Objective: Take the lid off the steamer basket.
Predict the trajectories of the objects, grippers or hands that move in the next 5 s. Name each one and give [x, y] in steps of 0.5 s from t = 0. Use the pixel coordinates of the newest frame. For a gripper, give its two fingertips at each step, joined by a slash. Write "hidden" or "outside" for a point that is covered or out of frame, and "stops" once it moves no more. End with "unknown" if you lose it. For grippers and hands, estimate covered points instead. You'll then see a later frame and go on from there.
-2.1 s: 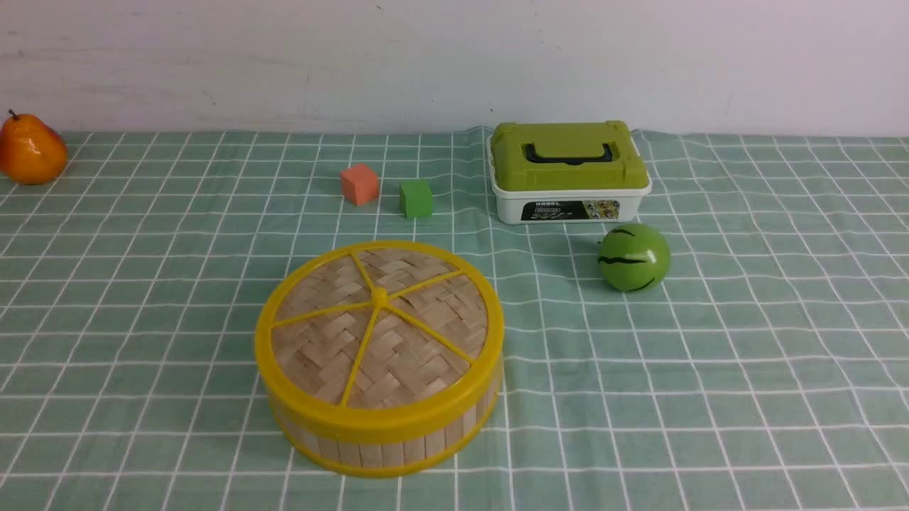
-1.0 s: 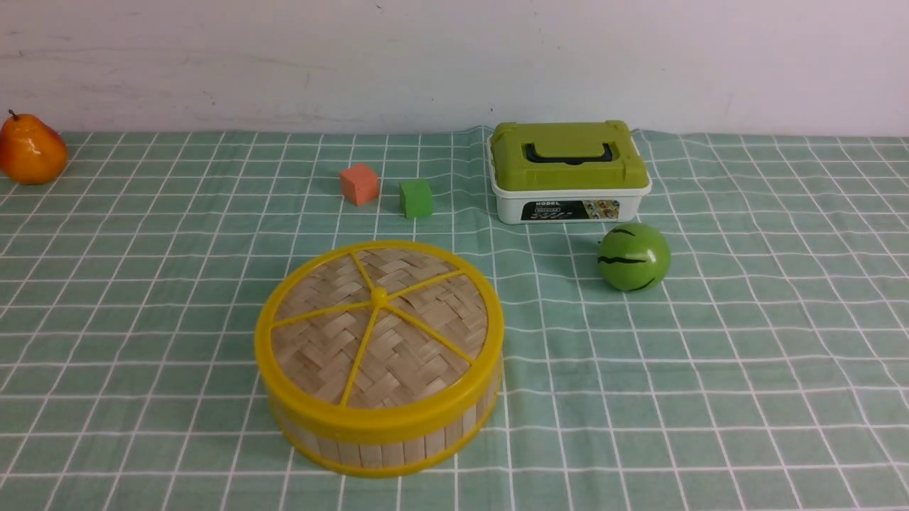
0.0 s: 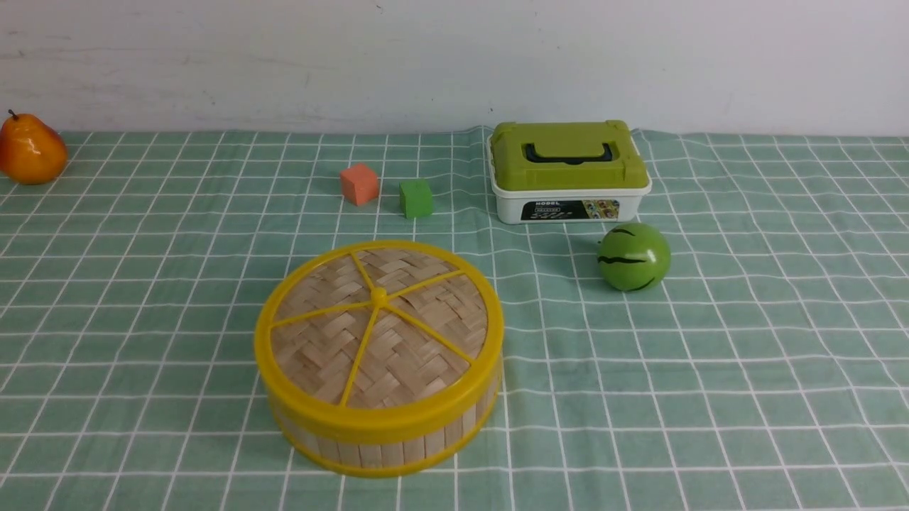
woven steamer lid with yellow rim: [379, 336] [379, 336] [379, 336] [379, 336] [379, 336] [379, 336] [379, 336] [379, 336] [463, 343] [590, 354] [716, 365]
robot's right gripper: outside outside outside outside [887, 201]/[889, 200] [547, 152]/[552, 147] [381, 271]/[427, 237] [349, 307]/[385, 284] [363, 294]/[372, 288] [512, 94]/[524, 86] [724, 305]/[736, 301]

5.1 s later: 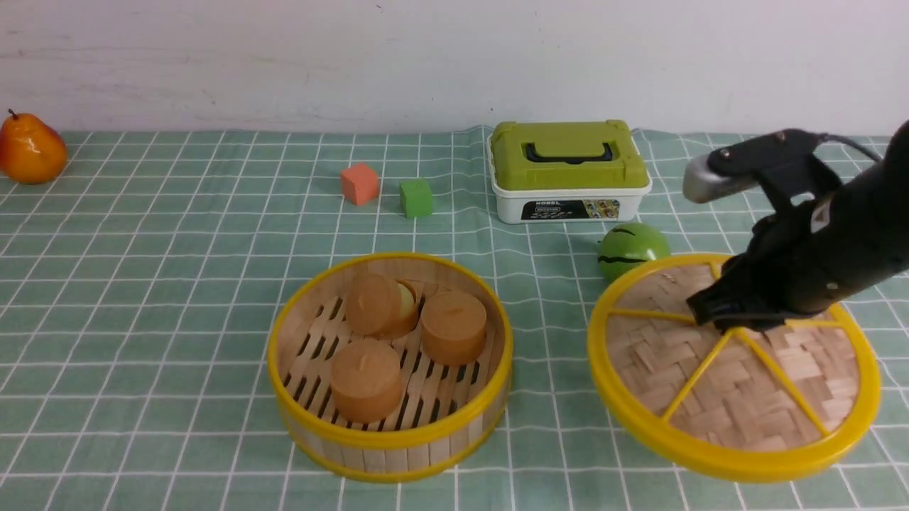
woven steamer lid with yellow rim: [733, 366] [684, 381] [677, 396] stops
green toy watermelon: [633, 257] [645, 257] [670, 258] [679, 259] [661, 255] [648, 255] [657, 254] [662, 256] stops
robot's right gripper: [713, 313]/[725, 310] [660, 348]/[677, 344] [716, 238]/[749, 230] outside outside outside outside outside stops

